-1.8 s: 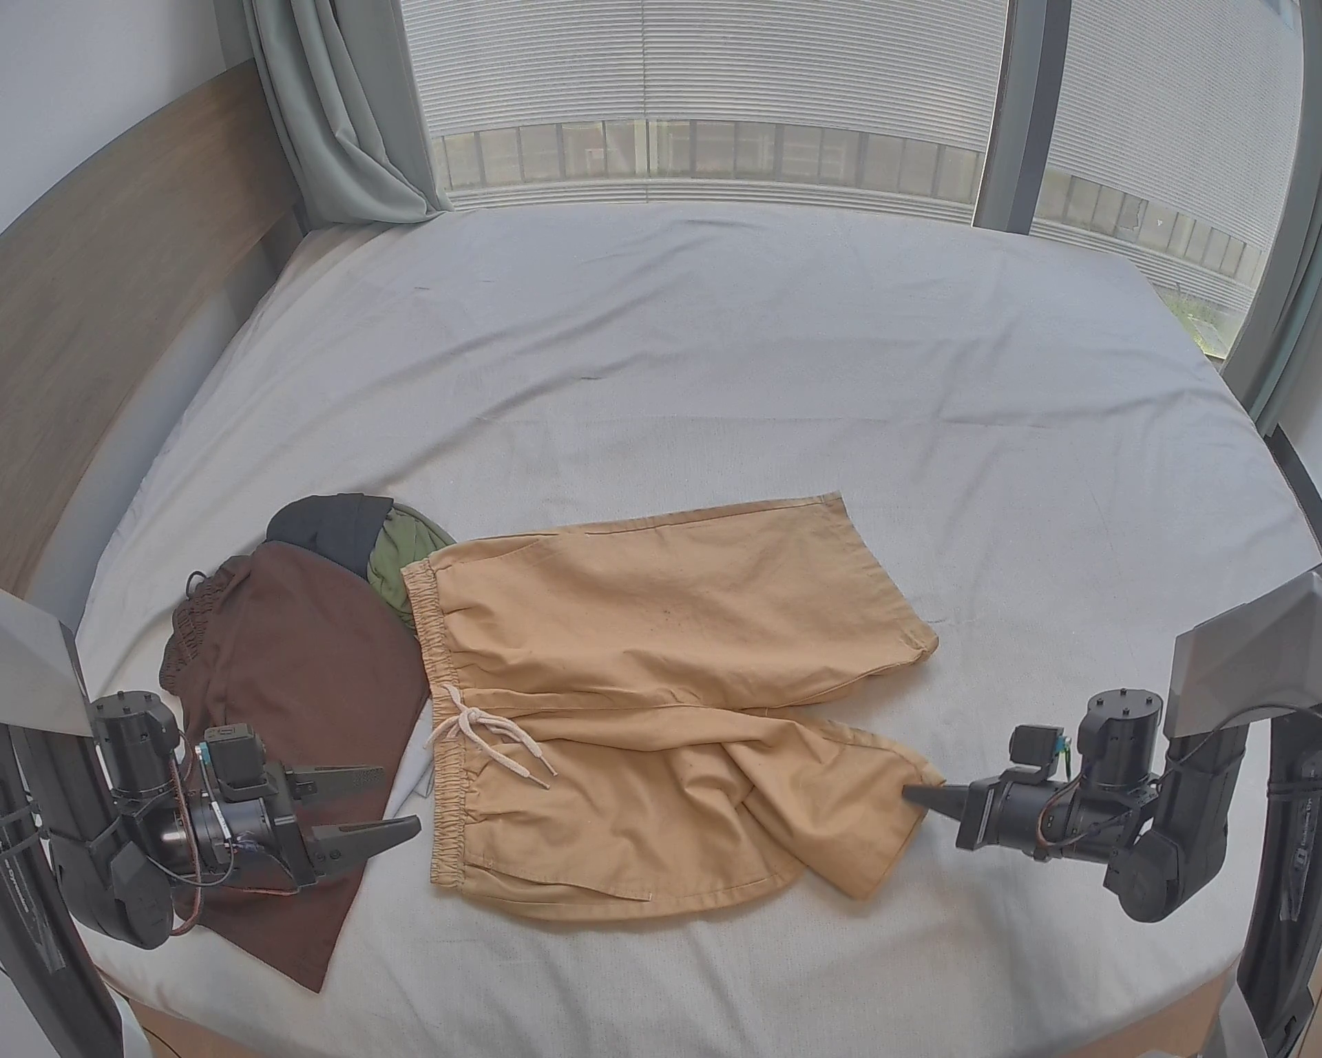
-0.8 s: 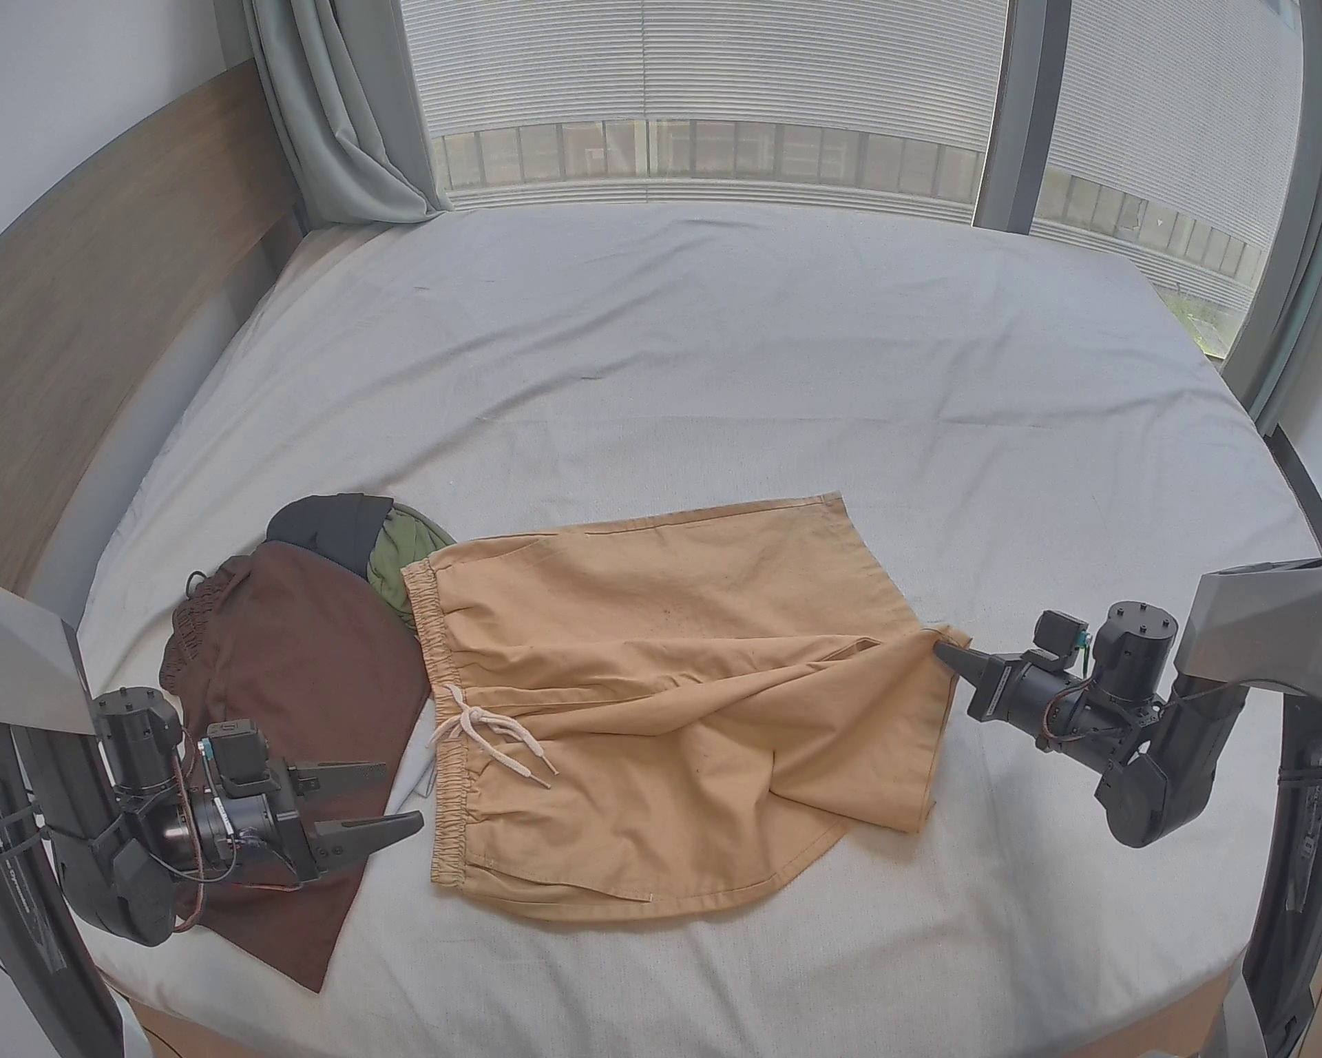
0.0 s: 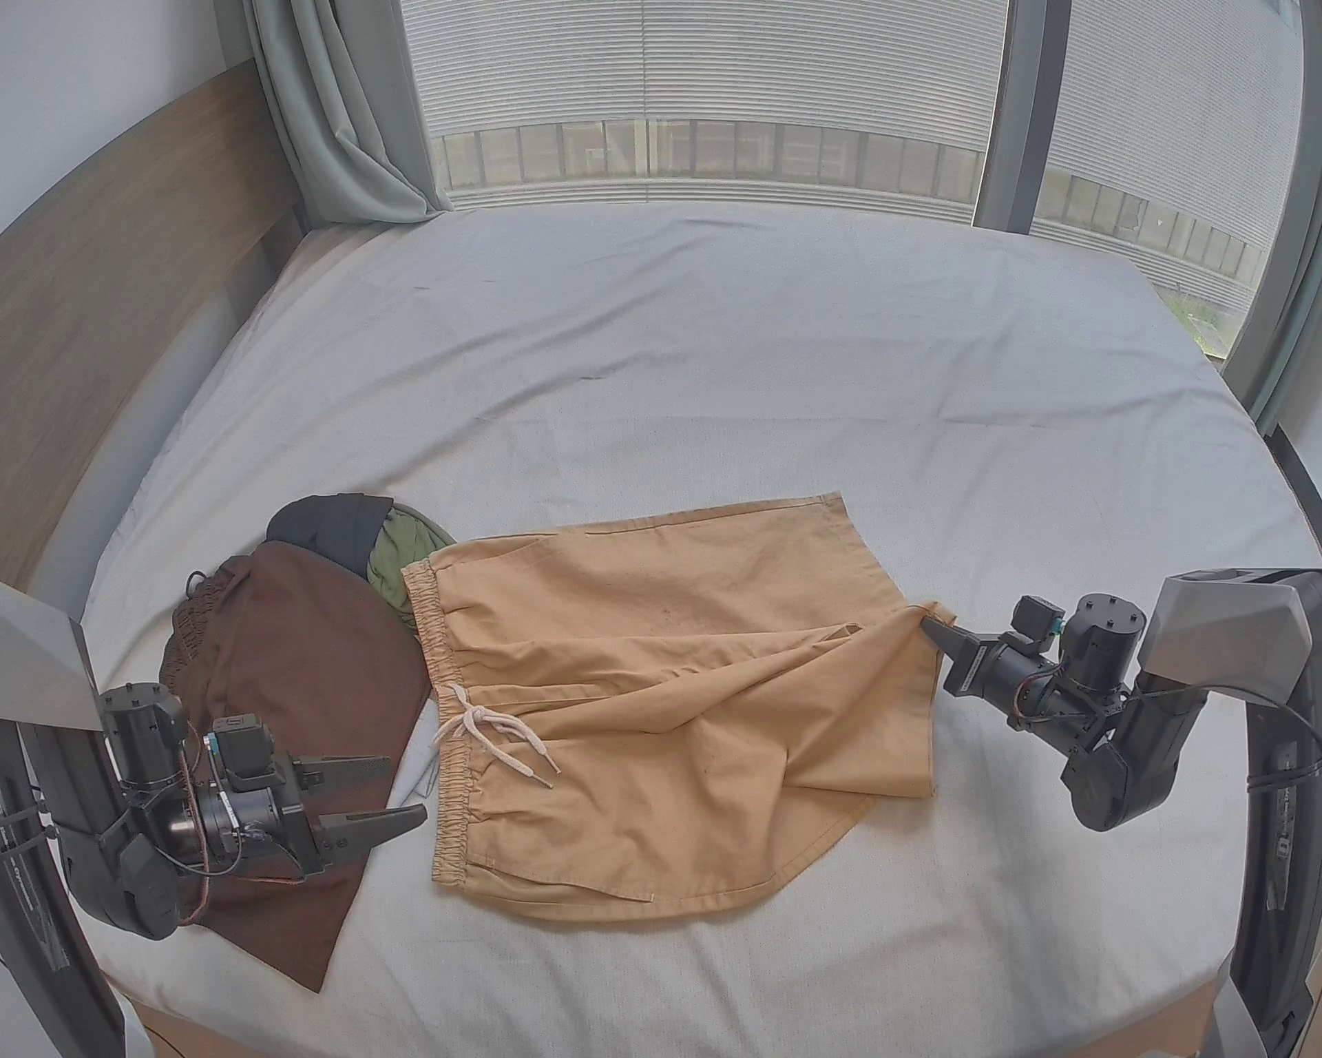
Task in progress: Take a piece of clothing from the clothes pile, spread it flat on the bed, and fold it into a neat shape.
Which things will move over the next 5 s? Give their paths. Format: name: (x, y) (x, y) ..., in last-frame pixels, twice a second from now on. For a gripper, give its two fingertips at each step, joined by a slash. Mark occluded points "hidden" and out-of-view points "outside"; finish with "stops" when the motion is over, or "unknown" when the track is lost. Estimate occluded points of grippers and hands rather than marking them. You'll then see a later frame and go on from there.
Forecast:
robot's right gripper: (926, 618)/(929, 618) (919, 611)/(922, 611) (905, 622)/(963, 624) (903, 740)/(955, 709) (897, 788)/(946, 750) (886, 797)/(934, 760) (905, 784)/(909, 781) (917, 824)/(920, 821) (928, 867)/(931, 864) (930, 875)/(933, 873) (905, 889)/(954, 851)

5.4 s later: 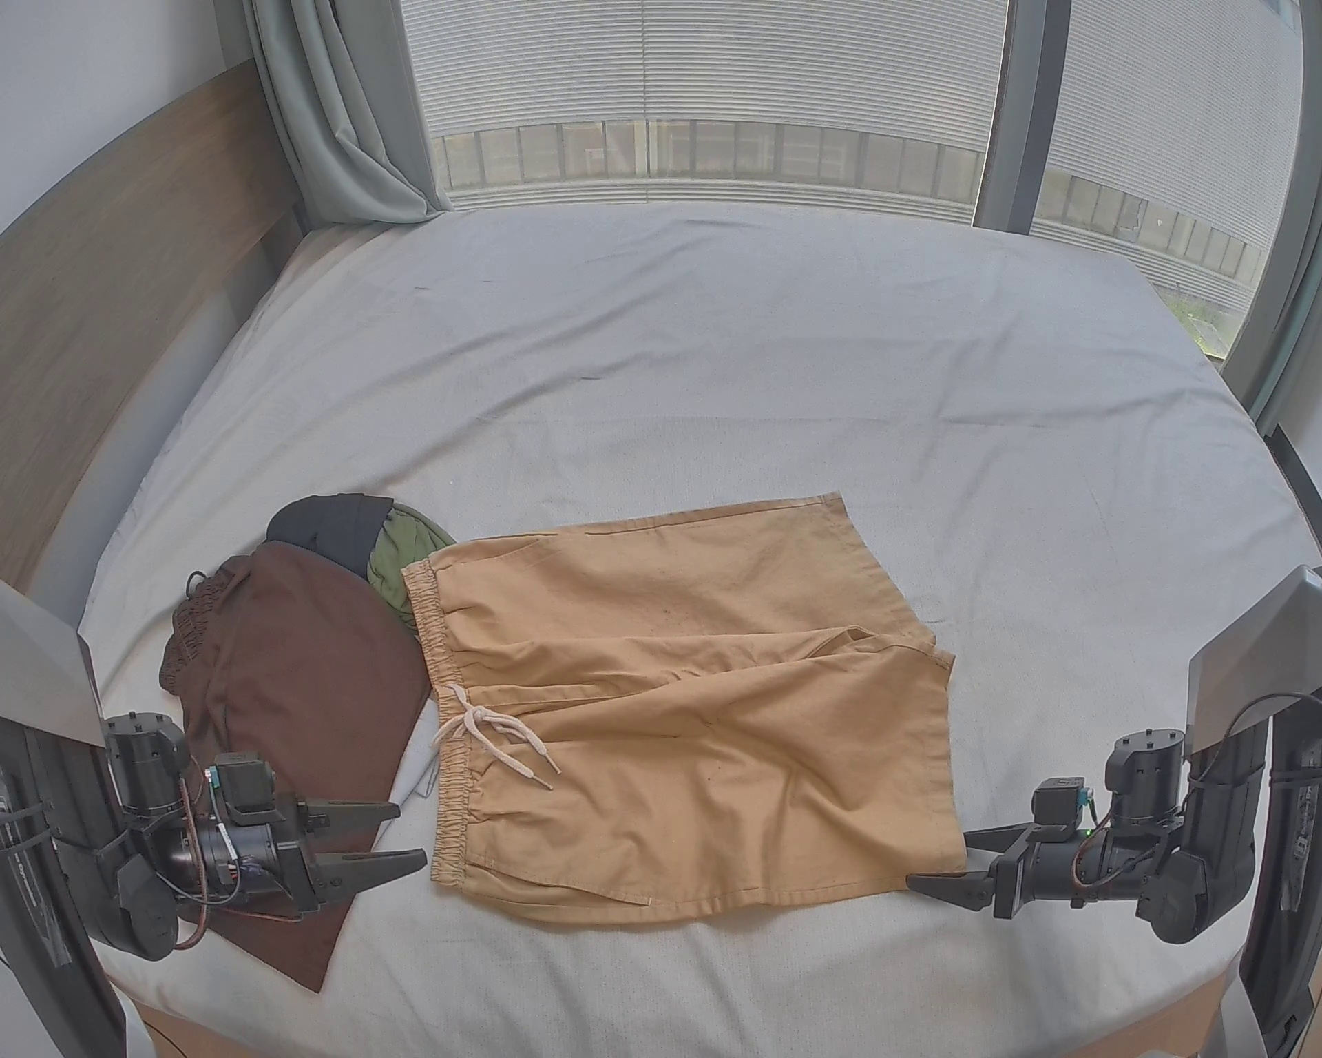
robot's left gripper: (397, 812)/(421, 859) (398, 838)/(426, 876) (407, 857)/(438, 886) (411, 857)/(449, 876) (428, 860)/(469, 870) (443, 863)/(487, 873) (456, 869)/(474, 873) (461, 865)/(464, 866) (461, 865)/(464, 865) (443, 880)/(446, 881) (419, 889)/(422, 889)
robot's right gripper: (910, 876)/(959, 837) (910, 874)/(959, 834) (909, 873)/(961, 833) (910, 871)/(961, 832) (909, 870)/(961, 831) (910, 870)/(961, 831) (909, 872)/(960, 832) (910, 877)/(960, 838) (926, 870)/(938, 861) (930, 882)/(933, 880) (937, 908)/(940, 905)

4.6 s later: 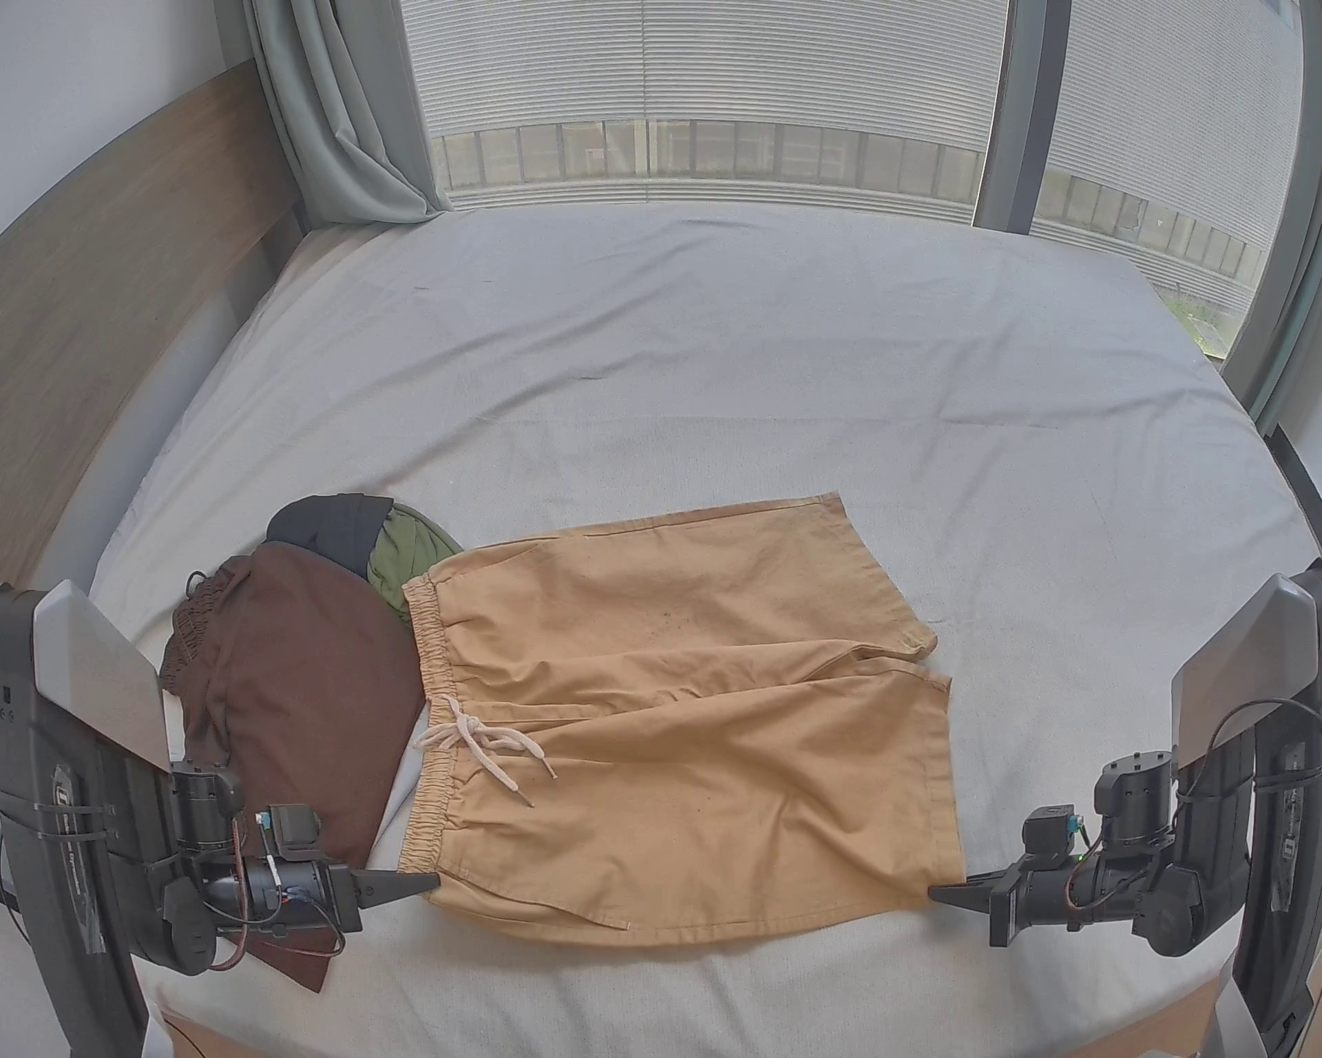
tan drawstring shorts: (682, 727) (681, 738) (680, 750) (680, 756) (679, 752) (677, 740) (675, 730) (675, 719) (673, 701) (671, 674) (670, 657)
robot's left gripper: (434, 882)/(437, 883) (418, 890)/(421, 891) (413, 906)/(416, 909) (414, 928)/(417, 932) (413, 901)/(416, 904) (408, 844)/(411, 847) (407, 814)/(410, 816) (402, 788)/(404, 790) (395, 769)/(398, 771) (390, 747)/(393, 748) (389, 732)/(392, 733)
robot's right gripper: (931, 890)/(934, 887) (938, 909)/(940, 906) (940, 928)/(943, 925) (942, 937)/(944, 933) (939, 893)/(942, 890) (939, 841)/(941, 838) (948, 818)/(950, 815) (956, 800)/(959, 796) (963, 757)/(965, 753) (963, 684)/(965, 681) (964, 636)/(967, 634)

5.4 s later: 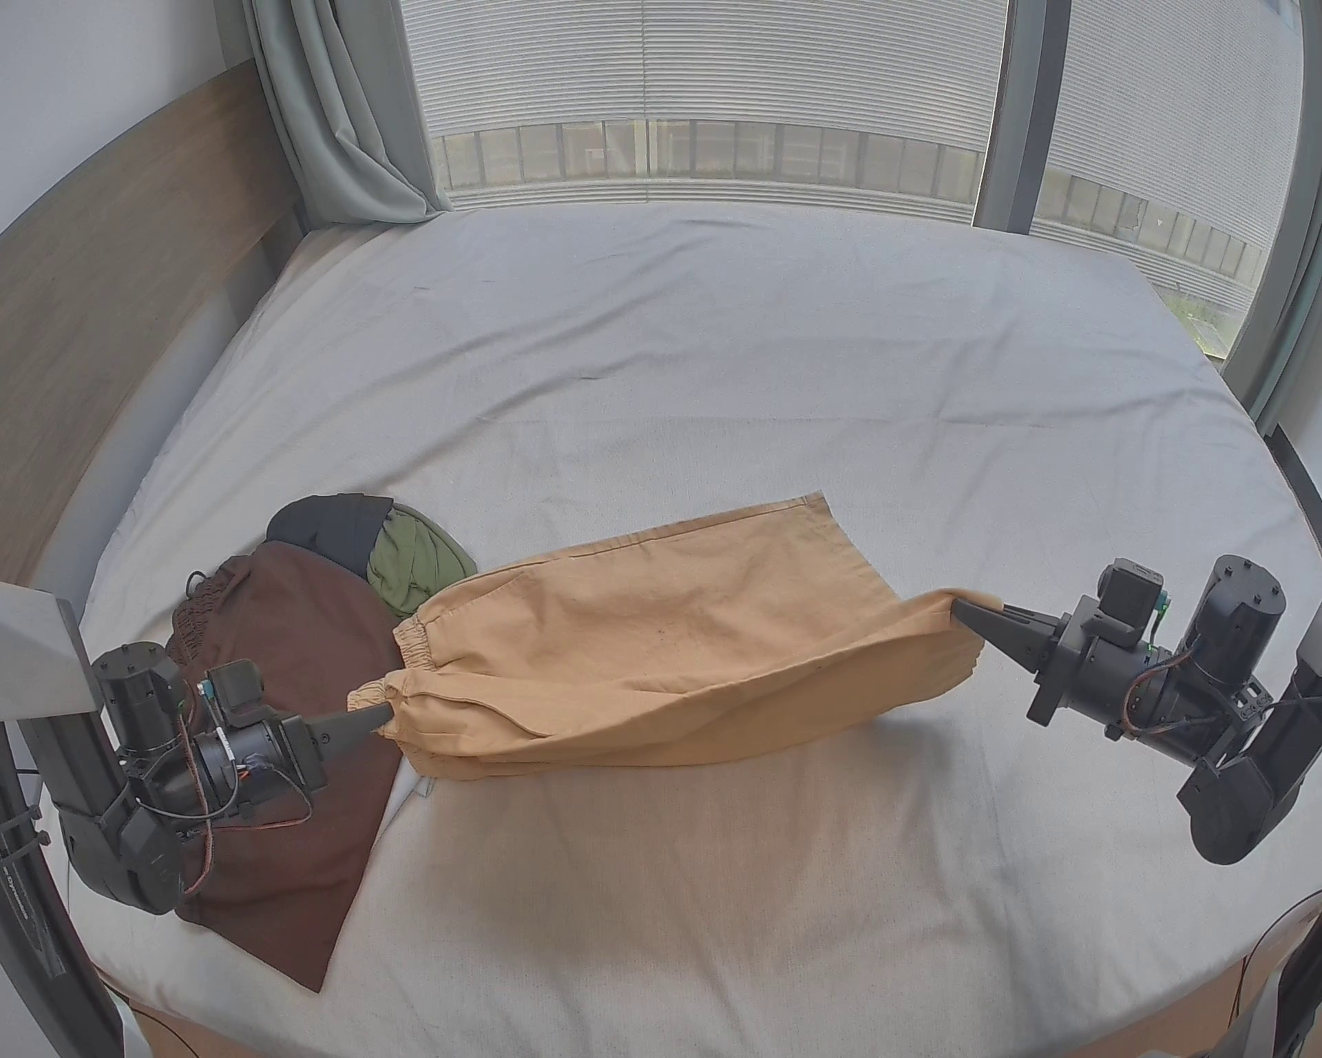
robot's left gripper: (385, 712)/(389, 712) (381, 680)/(385, 679) (393, 670)/(396, 669) (398, 663)/(402, 660) (405, 660)/(409, 657) (373, 645)/(414, 611) (375, 640)/(415, 607) (385, 633)/(427, 603) (390, 635)/(442, 625) (391, 641)/(446, 637) (392, 643)/(446, 639)
robot's right gripper: (956, 602)/(959, 599) (937, 539)/(939, 538) (910, 510)/(912, 510) (885, 495)/(887, 495) (868, 495)/(871, 495) (842, 491)/(892, 496) (857, 538)/(909, 544) (892, 597)/(942, 599) (890, 634)/(940, 636) (866, 671)/(921, 674) (847, 693)/(900, 703)

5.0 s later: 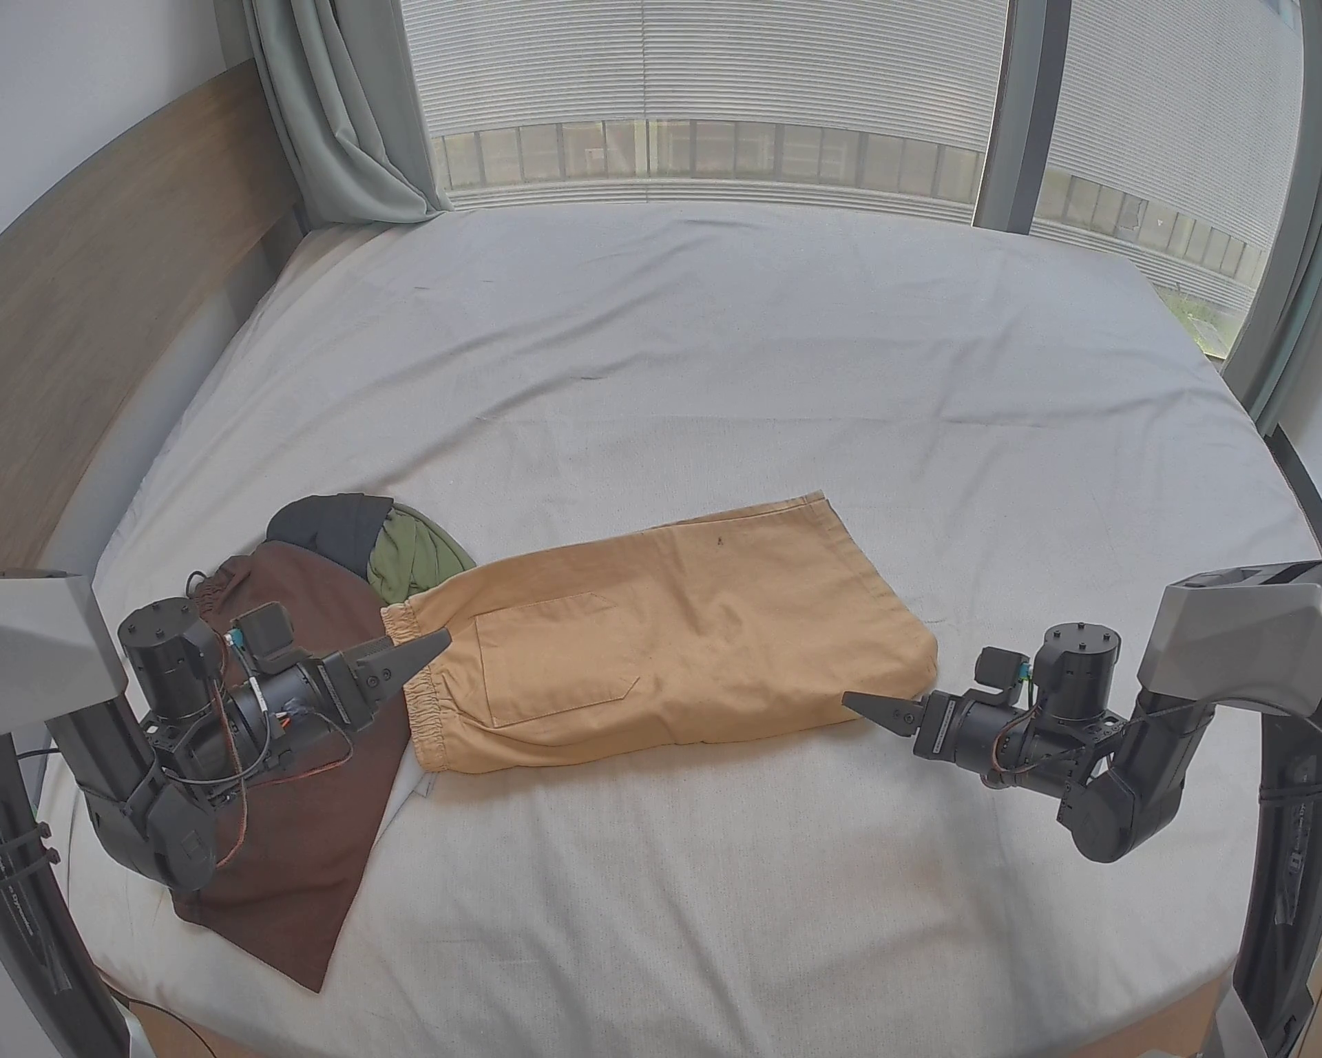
tan drawstring shorts: (663, 634) (663, 634) (663, 634) (663, 634) (663, 634) (665, 637) (675, 650) (695, 674) (711, 709) (727, 743) (740, 771)
robot's left gripper: (392, 643)/(446, 639) (389, 642)/(444, 637) (390, 643)/(444, 637) (391, 644)/(445, 639) (392, 643)/(446, 639) (391, 642)/(442, 650) (396, 656)/(446, 664) (397, 656)/(447, 665) (399, 663)/(448, 674) (407, 670)/(450, 687) (405, 659)/(446, 677)
robot's right gripper: (847, 693)/(900, 703) (839, 707)/(893, 717) (801, 675)/(850, 695) (785, 661)/(828, 688) (801, 680)/(810, 685) (806, 685)/(809, 686) (818, 706)/(821, 708) (838, 747)/(841, 749) (884, 832)/(888, 833) (893, 861)/(898, 861) (861, 891)/(930, 896)

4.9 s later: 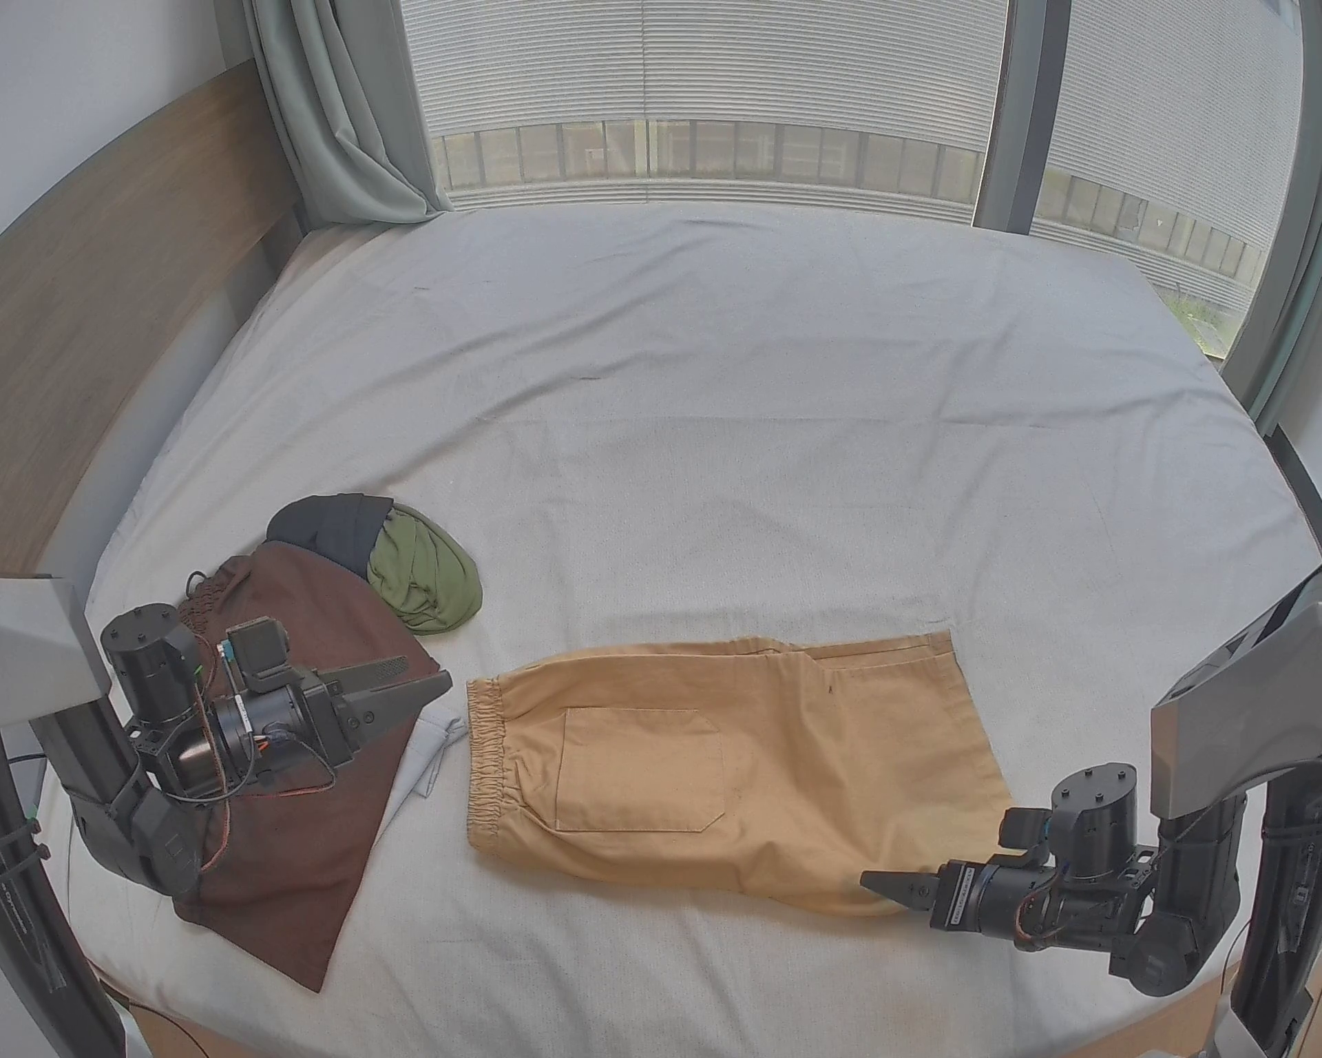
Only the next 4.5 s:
robot's left gripper: (406, 664)/(447, 682) (402, 655)/(442, 674) (400, 652)/(440, 673) (395, 644)/(434, 667) (400, 661)/(440, 684) (409, 696)/(450, 719) (430, 759)/(473, 781) (446, 797)/(490, 814) (477, 827)/(522, 842) (500, 829)/(547, 831)
robot's right gripper: (865, 875)/(931, 883) (827, 924)/(896, 918) (837, 859)/(890, 850) (885, 794)/(925, 783) (899, 770)/(938, 761) (896, 772)/(935, 764) (894, 776)/(934, 768) (890, 782)/(931, 776) (886, 789)/(928, 782) (883, 793)/(926, 787)

